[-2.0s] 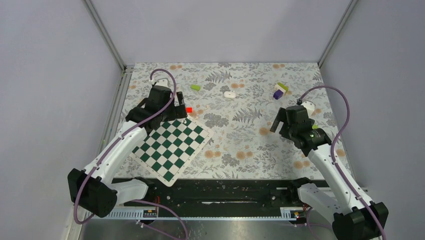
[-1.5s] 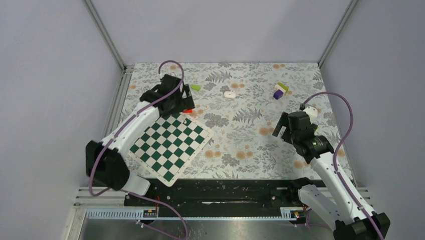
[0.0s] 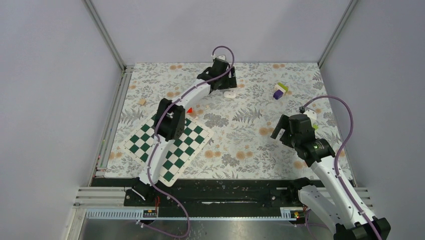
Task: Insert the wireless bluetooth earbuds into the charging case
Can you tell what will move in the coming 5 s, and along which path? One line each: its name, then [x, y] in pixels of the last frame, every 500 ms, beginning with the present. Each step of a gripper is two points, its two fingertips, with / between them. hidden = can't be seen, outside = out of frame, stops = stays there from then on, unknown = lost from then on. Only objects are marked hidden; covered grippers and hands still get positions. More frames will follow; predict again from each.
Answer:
white charging case: [230, 95] [230, 95] hidden [244, 99] stops
robot's left gripper: [221, 87]/[235, 85] [228, 94]/[240, 91] [245, 110]/[257, 108] [236, 92]/[248, 92] [233, 84]/[243, 83] [229, 89]/[238, 86] [227, 91]/[233, 86] [230, 92]/[234, 88] [231, 92]/[233, 90] [231, 92]/[232, 91] [224, 101]/[225, 100]

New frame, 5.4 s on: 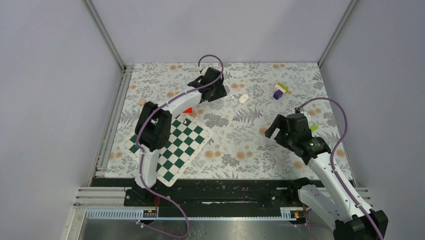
robot's left gripper: [217, 98]/[225, 95] [222, 94]/[234, 96] [226, 95]/[235, 93] [227, 97]/[234, 93] [230, 98]/[235, 94] [231, 98]/[234, 96] [225, 104]/[228, 103] [228, 94]/[235, 90] [235, 92]/[241, 87] [235, 94]/[241, 89] [231, 96]/[238, 92]

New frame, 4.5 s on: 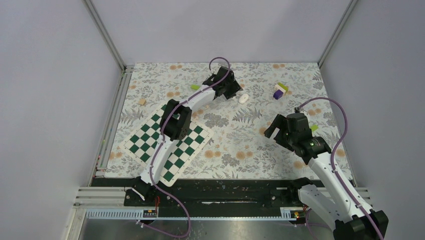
white earbud: hidden hidden [222, 101] hidden hidden hidden hidden hidden [222, 139] stops
robot's left gripper: [235, 94]/[241, 89] [230, 97]/[236, 93] [217, 101]/[227, 97] [215, 101]/[227, 99] [220, 103]/[229, 102] [221, 104]/[224, 103] [213, 116]/[217, 116] [220, 142]/[226, 143] [216, 137]/[232, 140] [210, 118]/[227, 118] [206, 121]/[222, 120]
robot's right gripper: [265, 132]/[281, 141] [265, 132]/[281, 141] [266, 132]/[281, 141] [265, 132]/[281, 141] [265, 132]/[281, 141] [265, 132]/[281, 141] [262, 130]/[277, 139] [270, 115]/[285, 124] [264, 110]/[280, 117] [242, 92]/[256, 98] [238, 98]/[250, 102]

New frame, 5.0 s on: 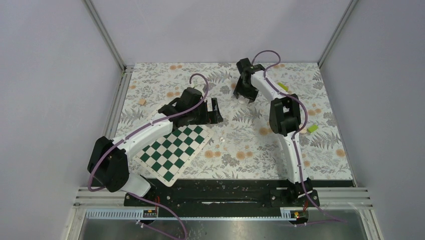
white charging case: [244, 99] [244, 100] hidden hidden hidden [246, 139] [246, 139] hidden hidden hidden [250, 125]
robot's right gripper: [238, 98]/[249, 102] [241, 102]/[248, 104] [248, 128]/[256, 129] [241, 149]/[253, 147] [242, 149]/[257, 147] [252, 141]/[267, 143] [244, 138]/[258, 144] [248, 144]/[260, 138] [249, 148]/[256, 135] [247, 141]/[251, 135] [243, 121]/[249, 118]

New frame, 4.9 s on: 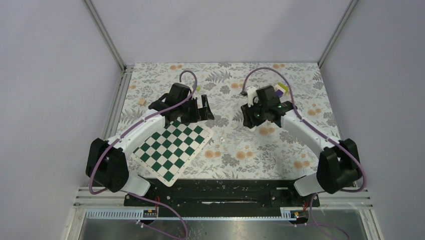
white charging case: [252, 126] [235, 116] [229, 105] [230, 105] [231, 106] [231, 106] [231, 106] [230, 108] [231, 114] stops
robot's left gripper: [198, 121]/[214, 118] [211, 123]/[223, 121] [218, 120]/[226, 118] [221, 113]/[227, 110] [225, 112]/[233, 112] [228, 111]/[235, 109] [232, 110]/[235, 109] [229, 115]/[232, 115] [225, 118]/[230, 118] stops
robot's right gripper: [244, 124]/[250, 121] [233, 109]/[237, 111] [229, 97]/[228, 101] [230, 98]/[228, 102] [230, 100]/[228, 104] [231, 100]/[229, 104] [230, 100]/[228, 104] [232, 102]/[233, 110] [230, 109]/[238, 115] [227, 110]/[234, 115] [227, 112]/[228, 112]

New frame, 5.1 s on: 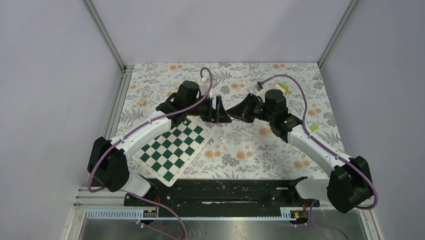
robot's left gripper: [223, 119]/[232, 121] [208, 106]/[215, 105] [217, 113]/[218, 111] [226, 114]/[222, 111] [229, 118]/[227, 117] [229, 117]/[229, 117] [228, 119]/[229, 118] [227, 121]/[228, 120] [227, 121]/[228, 120] [227, 120]/[228, 120] [229, 118]/[229, 117]
robot's right gripper: [227, 112]/[228, 113] [232, 109]/[233, 110] [231, 109]/[231, 109] [231, 108]/[230, 108] [231, 108]/[230, 108] [233, 108]/[230, 110] [238, 117]/[242, 118] [231, 116]/[237, 119] [230, 115]/[236, 118] [235, 116]/[242, 120] [238, 119]/[242, 121]

